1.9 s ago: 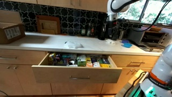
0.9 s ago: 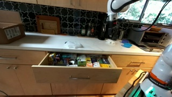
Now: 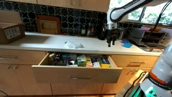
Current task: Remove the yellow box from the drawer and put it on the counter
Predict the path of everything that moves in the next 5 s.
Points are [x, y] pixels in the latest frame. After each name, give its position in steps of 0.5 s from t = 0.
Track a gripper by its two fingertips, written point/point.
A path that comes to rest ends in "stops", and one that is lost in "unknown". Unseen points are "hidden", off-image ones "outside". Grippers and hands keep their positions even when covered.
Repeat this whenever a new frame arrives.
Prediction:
gripper: [113, 45]/[110, 47] [114, 55]/[111, 57] [115, 56]/[111, 58] [110, 58]/[106, 60] [107, 61]/[104, 63] [106, 64]/[104, 65] [104, 64]/[103, 65] [105, 65]/[103, 66] [104, 65]/[103, 65] [104, 64]/[104, 64] [104, 62]/[104, 62]

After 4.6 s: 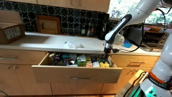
yellow box: [104, 67] [104, 65] [105, 63] [105, 60] [106, 56] [108, 50] [106, 43] [103, 39] [101, 38] [101, 36] [101, 35]
gripper: [104, 63]/[104, 63] [105, 62]/[105, 62] [106, 58]/[106, 58] [106, 53]/[106, 53] [108, 50]/[108, 50] [109, 44]/[109, 44] [107, 36]/[107, 36] [102, 32]/[102, 32] [100, 33]/[100, 33] [99, 30]/[99, 30] [99, 30]/[99, 30]

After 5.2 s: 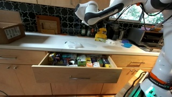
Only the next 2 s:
yellow box: [101, 36] [101, 36] [100, 38] [100, 40] [99, 42]
gripper: [99, 31]/[99, 31] [99, 31]/[99, 31] [98, 36]/[98, 36] [98, 37]/[98, 37] [96, 36]/[98, 38]

